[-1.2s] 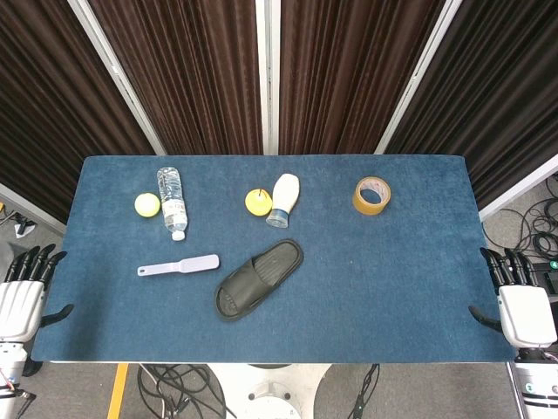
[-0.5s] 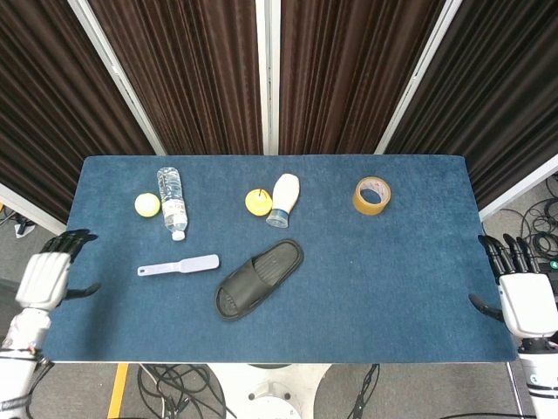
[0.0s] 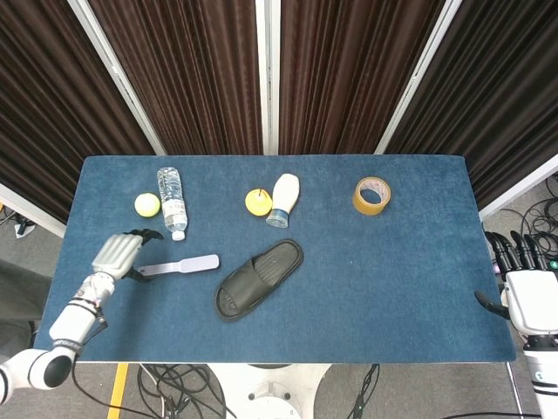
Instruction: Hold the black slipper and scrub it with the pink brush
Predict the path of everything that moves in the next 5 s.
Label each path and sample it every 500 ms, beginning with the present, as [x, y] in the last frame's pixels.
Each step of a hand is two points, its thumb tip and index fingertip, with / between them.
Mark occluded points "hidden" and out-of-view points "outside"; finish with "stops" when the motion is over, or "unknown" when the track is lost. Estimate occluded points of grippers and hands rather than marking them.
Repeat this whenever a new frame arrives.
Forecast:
pale pink brush: [179, 265] [179, 265] [179, 266] [180, 268] [180, 267] [178, 247] [188, 277] [198, 287] [202, 279] [210, 272] [213, 288]
left robot hand: [152, 279]/[163, 238] [161, 289]/[170, 257] [165, 288]/[172, 261] [169, 285]/[176, 263] [171, 281]/[176, 262] [175, 259]/[173, 242] [184, 286]/[186, 269] [193, 295]/[198, 278] [197, 287]/[202, 271] [204, 280]/[210, 264] [209, 295]/[215, 280]
right robot hand: [474, 292]/[485, 232] [474, 295]/[485, 234] [477, 297]/[488, 237] [480, 299]/[493, 239] [479, 300]/[492, 241] [444, 299]/[443, 239] [359, 284]/[331, 237] [311, 276]/[272, 241] [297, 272]/[263, 245] stops

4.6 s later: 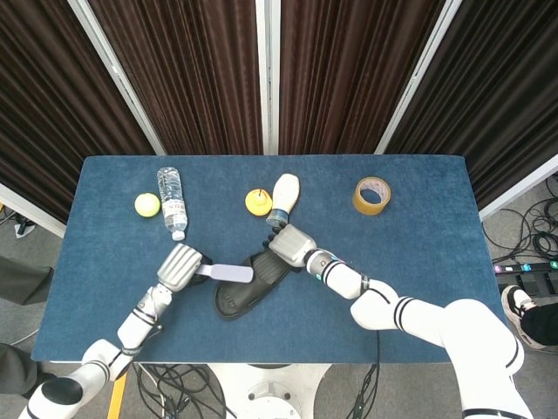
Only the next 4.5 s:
pale pink brush: [212, 271] [214, 292] [212, 282] [210, 278] [209, 290] [211, 282] [207, 289] [191, 280] [177, 265] [171, 266]
left robot hand: [206, 278]/[212, 263] [210, 299]/[216, 285] [209, 290]/[215, 274] [207, 287]/[214, 270] [204, 297]/[211, 281] [203, 286]/[212, 270] [198, 294]/[208, 278] [183, 286]/[191, 269] [172, 274]/[177, 255] [176, 283]/[181, 230]
right robot hand: [296, 271]/[263, 244] [298, 271]/[265, 244] [298, 270]/[265, 243] [298, 270]/[265, 243] [298, 271]/[265, 244] [298, 271]/[265, 244] [299, 270]/[265, 243] [304, 268]/[268, 235] [330, 256]/[296, 210] [398, 263]/[381, 204]

